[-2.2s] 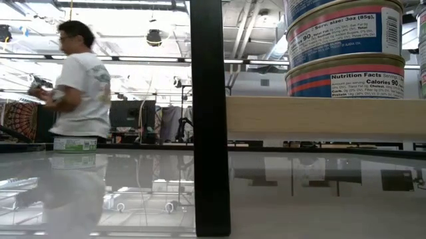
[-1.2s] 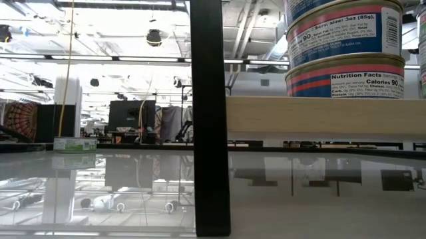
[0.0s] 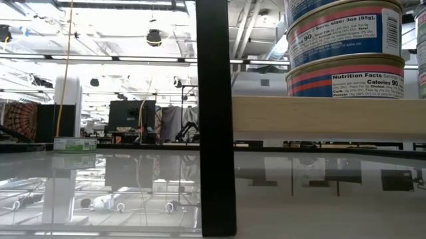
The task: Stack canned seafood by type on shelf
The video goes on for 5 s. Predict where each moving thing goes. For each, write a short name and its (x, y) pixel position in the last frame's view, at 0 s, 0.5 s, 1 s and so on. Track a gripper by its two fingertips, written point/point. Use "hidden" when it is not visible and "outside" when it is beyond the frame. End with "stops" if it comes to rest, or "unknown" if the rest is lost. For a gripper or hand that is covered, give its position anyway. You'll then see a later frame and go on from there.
black metal and wood shelf: (303, 116) (307, 116) (311, 117) stops

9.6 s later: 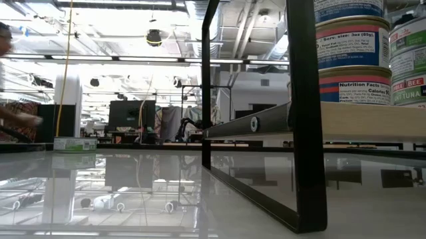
green-labeled tuna can: hidden hidden hidden hidden (411, 3) (409, 8) (410, 11) stops
robot's left gripper: outside outside outside outside outside outside outside outside outside (124, 76)/(131, 73) (95, 122)/(101, 126)
robot's right gripper: outside outside outside outside outside outside outside outside (339, 34)/(342, 47) (291, 57)/(297, 63) (271, 47)/(277, 55)

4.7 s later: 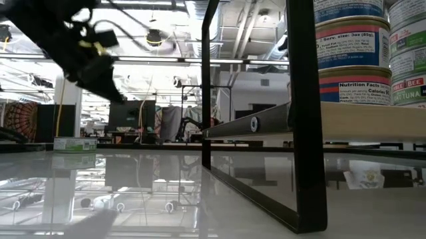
green-labeled tuna can: (75, 145) (75, 145) (74, 144) (74, 143) (78, 140) (84, 136) (88, 133) (83, 133) (65, 132) (129, 93) (183, 51)
robot's left gripper: (118, 97)/(125, 99) (86, 126)/(88, 132) (76, 137)/(76, 146) (72, 144)/(72, 149) (73, 152)/(73, 152) (102, 125)/(102, 125) (124, 106)/(122, 113) (101, 116)/(90, 121) (75, 126)/(67, 128) (131, 91)/(130, 92) (210, 21)/(212, 15)
robot's right gripper: (280, 57)/(287, 62) (271, 47)/(276, 54) (268, 42)/(273, 49) (268, 43)/(271, 51) (267, 37)/(268, 46) (267, 36)/(268, 46) (269, 43)/(271, 51) (271, 46)/(272, 53) (270, 42)/(271, 50) (278, 37)/(278, 45) (273, 5)/(266, 19)

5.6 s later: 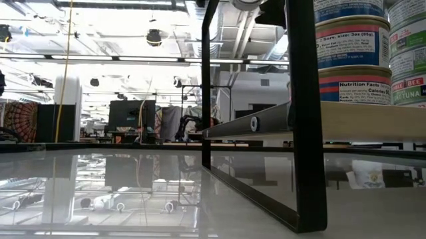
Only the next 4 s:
robot's left gripper: outside outside outside outside (205, 2)/outside (191, 8)/outside (192, 7)/outside (192, 8)/outside (192, 10)/(193, 2)
robot's right gripper: (260, 16)/(255, 27) outside/(251, 1) outside outside/(295, 1) outside outside outside outside/(401, 5) outside/(392, 22)

